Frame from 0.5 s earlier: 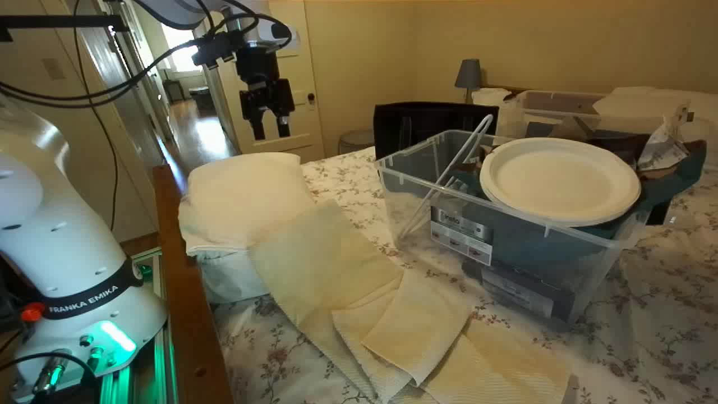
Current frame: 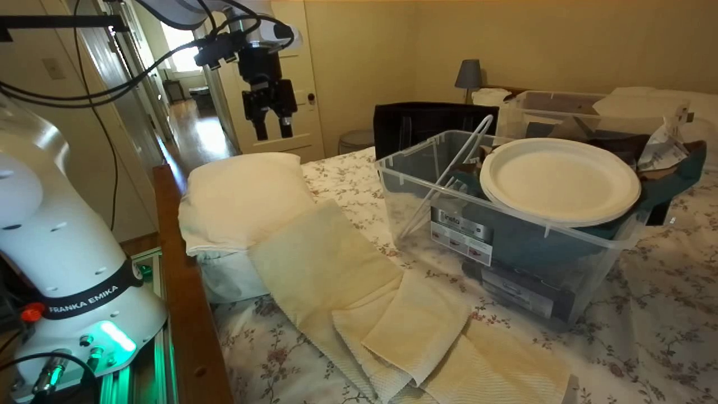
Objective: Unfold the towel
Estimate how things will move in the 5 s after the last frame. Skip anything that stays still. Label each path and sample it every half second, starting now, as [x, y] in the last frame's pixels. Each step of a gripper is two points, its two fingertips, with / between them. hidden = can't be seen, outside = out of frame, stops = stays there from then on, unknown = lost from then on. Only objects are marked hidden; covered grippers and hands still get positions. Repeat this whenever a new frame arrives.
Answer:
pale yellow towel: [386, 320] [386, 320] [386, 320] [386, 320] [386, 320] [386, 320] [386, 320] [386, 320] [385, 319] [382, 316] [375, 309]
gripper: [288, 137]/[266, 140] [344, 178]/[319, 179] [370, 247]/[342, 237] [375, 257]/[346, 247] [398, 288]/[368, 276] [390, 310]/[364, 293] [406, 319]/[379, 302] [414, 332]/[389, 314] [406, 325]/[395, 317] [386, 308]/[381, 305] [344, 233]/[340, 230]

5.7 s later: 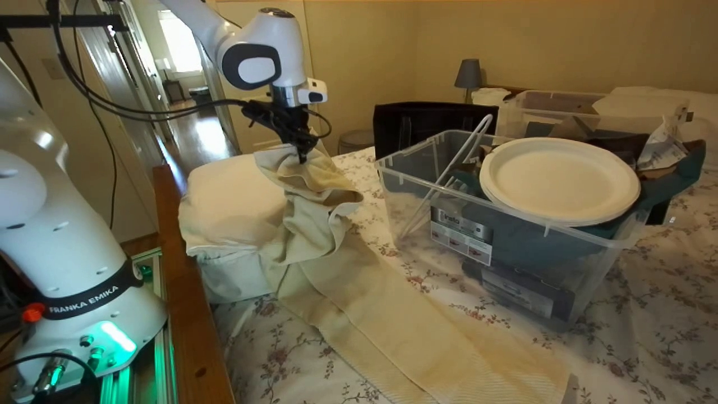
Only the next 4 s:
pale yellow towel: [362, 296] [360, 296] [348, 282] [346, 280] [349, 285] stops
gripper: [303, 162]/[299, 160] [292, 167]/[288, 165] [245, 124]/[240, 122] [250, 91]/[245, 89] [247, 92]/[233, 86] [260, 100]/[233, 89] [255, 124]/[228, 111] stops

